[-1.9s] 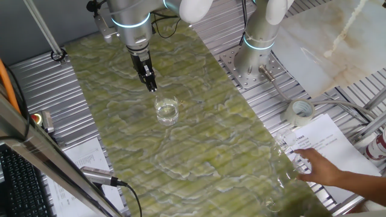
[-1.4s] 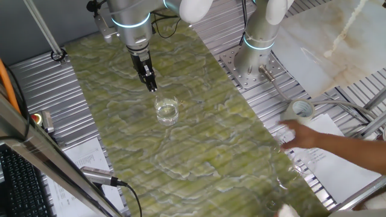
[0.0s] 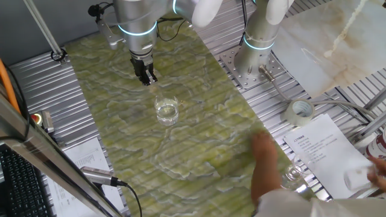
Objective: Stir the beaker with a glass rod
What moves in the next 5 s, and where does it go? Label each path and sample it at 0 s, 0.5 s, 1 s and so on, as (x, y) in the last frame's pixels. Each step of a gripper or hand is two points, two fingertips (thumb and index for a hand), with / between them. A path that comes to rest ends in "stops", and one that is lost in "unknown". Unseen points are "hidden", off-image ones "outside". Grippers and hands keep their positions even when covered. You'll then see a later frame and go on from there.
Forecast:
empty clear beaker: (358, 178) (329, 139) (286, 135) (277, 137) stops
small clear glass: hidden (272, 204) (272, 204) (280, 203) (293, 201) (306, 198) (302, 201) (296, 201) (293, 184) (268, 164) (268, 162)
crumpled white tissue: (261, 136) (243, 195) hidden hidden hidden (305, 203) (304, 206) (297, 210) (270, 215) hidden hidden
hand on the left: (269, 136)/(261, 130) (248, 198)/(239, 193) outside outside outside (301, 208)/(297, 198) (300, 209)/(295, 202) (300, 211)/(294, 206) outside outside outside
hand on the right: (369, 176)/(369, 157) (334, 149)/(337, 129) (284, 146)/(278, 127) (283, 161)/(274, 141) (298, 185)/(290, 163) (314, 209)/(306, 184) (314, 211)/(303, 190) (311, 211)/(298, 191) (294, 196)/(286, 172) (269, 177)/(258, 160) (296, 197)/(304, 187)

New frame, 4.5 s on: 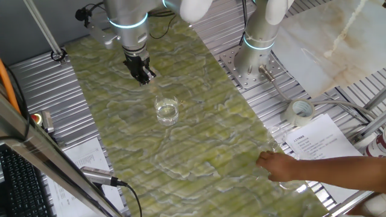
crumpled white tissue: hidden hidden (296, 210) (288, 204) (275, 194) (295, 197) (302, 203) (299, 207) (303, 207) (303, 207) (296, 208)
hand on the left: outside outside (294, 212)/(283, 204) (287, 206)/(277, 197) (275, 195)/(266, 185) (294, 200)/(284, 194) (299, 203)/(290, 198) (296, 207)/(289, 202) (300, 209)/(293, 201) (275, 199)/(267, 191) (232, 171)/(221, 162)
hand on the right: (269, 177)/(258, 160) (296, 197)/(304, 187) (324, 210)/(332, 203) (338, 215)/(344, 207) (344, 215)/(346, 204) (342, 209)/(336, 197) (314, 204)/(309, 192) (306, 207)/(299, 194) (310, 207)/(304, 195) (310, 206)/(303, 196) (302, 207)/(295, 199)
gripper: (142, 83)/(142, 83) (142, 83)/(142, 83) (140, 78)/(140, 78) (136, 71)/(136, 71) (134, 63)/(133, 63) (134, 60)/(129, 60) (134, 57)/(128, 56) (138, 55)/(129, 54) (139, 54)/(131, 53) (143, 55)/(135, 55) (145, 57)/(137, 56)

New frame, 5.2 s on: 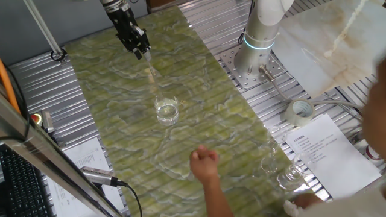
hand on the left: (215, 157)/(203, 148) (214, 173)/(205, 167) (214, 177)/(208, 173) stops
gripper: (147, 57)/(140, 56) (149, 57)/(142, 56) (150, 57)/(146, 57) (150, 58)/(147, 58) stops

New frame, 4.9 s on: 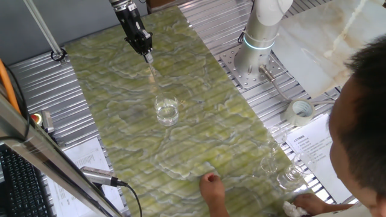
glass rod: (153, 74) (153, 74) (153, 74) (153, 74) (153, 75) (154, 76) (155, 76) (156, 77) (158, 78) (159, 78) (160, 81)
hand on the left: (216, 178)/(210, 174) (216, 178)/(210, 174) (215, 177)/(209, 174) (214, 176)/(208, 174) (212, 174)/(208, 173) (199, 154)/(187, 153) (187, 135)/(166, 134) (181, 124)/(157, 123) (181, 118)/(155, 116) (181, 113)/(154, 110) (183, 115)/(156, 111)
gripper: (149, 59)/(148, 59) (149, 59)/(148, 59) (149, 59)/(148, 59) (148, 59)/(147, 59) (150, 62)/(149, 61) (150, 62)/(149, 61) (151, 62)/(150, 61) (152, 61)/(151, 61) (155, 63)/(154, 62) (155, 65)/(154, 64) (155, 67)/(154, 66)

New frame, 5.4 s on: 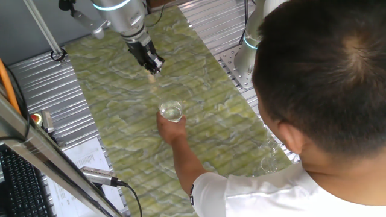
glass rod: (161, 84) (161, 88) (159, 92) (159, 94) (160, 98) (161, 101) (161, 105) (162, 107) stops
glass beaker with water: (171, 108) (172, 110) (173, 114) (173, 116) (172, 119) (171, 122) stops
hand on the left: (184, 117)/(159, 112) (185, 119)/(160, 115) (186, 122)/(160, 119) (186, 125)/(160, 121) (186, 128)/(160, 124) (185, 131)/(159, 127) (183, 133)/(157, 129) (181, 129)/(155, 126) (181, 128)/(155, 126) (182, 130)/(155, 127) (182, 131)/(156, 128)
gripper: (155, 71)/(154, 71) (155, 76)/(153, 75) (153, 80)/(152, 79) (153, 82)/(152, 81) (154, 87)/(153, 86) (154, 89)/(152, 88) (154, 91)/(153, 90) stops

